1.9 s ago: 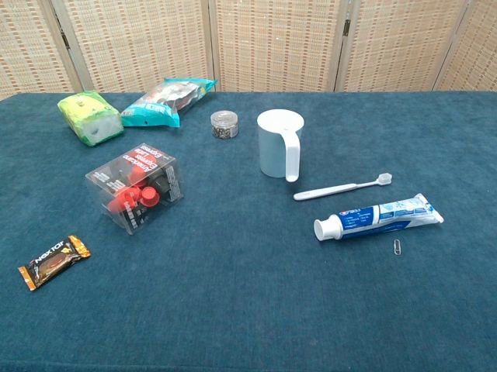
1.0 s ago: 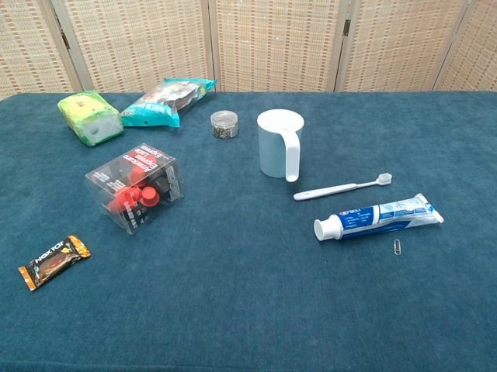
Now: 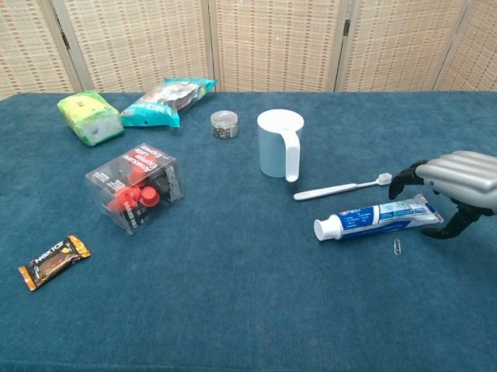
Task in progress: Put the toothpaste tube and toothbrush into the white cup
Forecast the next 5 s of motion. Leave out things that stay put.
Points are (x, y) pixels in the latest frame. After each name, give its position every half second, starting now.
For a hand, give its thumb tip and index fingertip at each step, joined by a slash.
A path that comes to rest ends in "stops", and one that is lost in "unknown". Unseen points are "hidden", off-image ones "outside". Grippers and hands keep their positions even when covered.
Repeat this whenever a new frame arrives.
blue and white toothpaste tube: (378, 218) (377, 215) (417, 181) (433, 164) (462, 170) (450, 175) (409, 173) (359, 176) (311, 211) (301, 219) (309, 231)
silver and black robot hand: (424, 231)/(392, 196) (409, 219)/(392, 195) (456, 179)/(440, 156) (480, 156)/(461, 134) (495, 156)/(493, 133) (486, 158)/(468, 133) (433, 159)/(373, 118) (377, 160)/(318, 106) (354, 198)/(293, 141) (328, 233)/(276, 187) (335, 249)/(289, 212)

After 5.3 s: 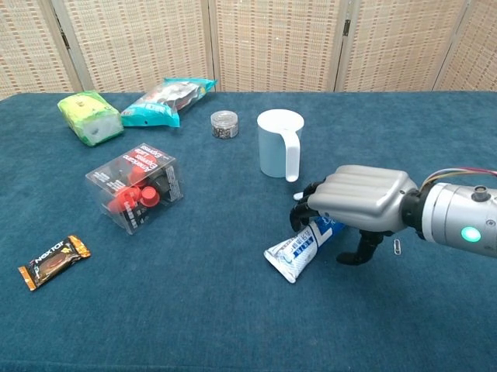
blue and white toothpaste tube: (313, 238) (312, 239) (307, 222) (292, 159) (277, 81) (265, 57) (264, 69) (271, 87) (275, 102) (276, 113) (277, 115)
silver and black robot hand: (339, 258)/(296, 228) (315, 258)/(286, 239) (302, 236)/(279, 217) (287, 161)/(270, 133) (269, 61)/(263, 36) (255, 30)/(256, 9) (256, 48)/(257, 26) (264, 68)/(265, 47) (272, 81)/(271, 55) (280, 88)/(275, 53) (305, 45)/(294, 21)

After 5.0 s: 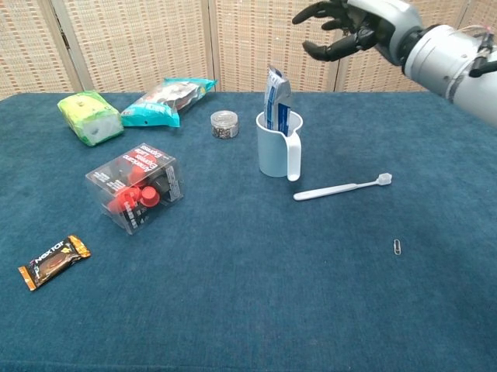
white toothbrush: (342, 188) (342, 188) (342, 188) (342, 188) (344, 190) (357, 201) (395, 196) (403, 195) (399, 196) (378, 201) (381, 201)
silver and black robot hand: (305, 45)/(294, 21) (380, 62)/(361, 63) (386, 148)/(364, 144) (359, 181)/(329, 163) (350, 198)/(319, 181) (372, 219)/(337, 201) (418, 207)/(381, 189) (419, 195)/(386, 177) (403, 192)/(373, 173) (374, 206)/(343, 188) (380, 197)/(354, 182)

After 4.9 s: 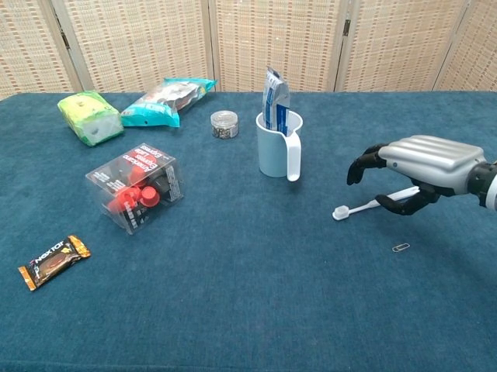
white toothbrush: (381, 201) (381, 201) (381, 201) (382, 201) (382, 202) (374, 160) (360, 90) (323, 48) (298, 51) (288, 65) (289, 89)
silver and black robot hand: (378, 198)/(349, 182) (388, 195)/(370, 183) (384, 209)/(369, 196) (381, 209)/(371, 199) (381, 209)/(374, 201) (374, 167)/(367, 161) (362, 99)/(353, 93) (325, 54)/(316, 56) (298, 49)/(290, 55) (288, 64)/(283, 64) (308, 71)/(302, 60)

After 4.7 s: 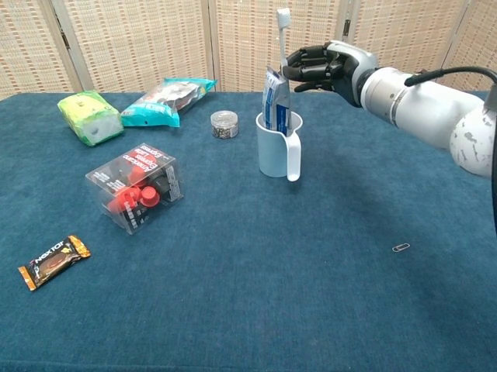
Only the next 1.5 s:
white toothbrush: (285, 71) (291, 101) (296, 124) (296, 124)
silver and black robot hand: (285, 71)/(282, 67) (324, 71)/(315, 55) (355, 71)/(342, 46) outside

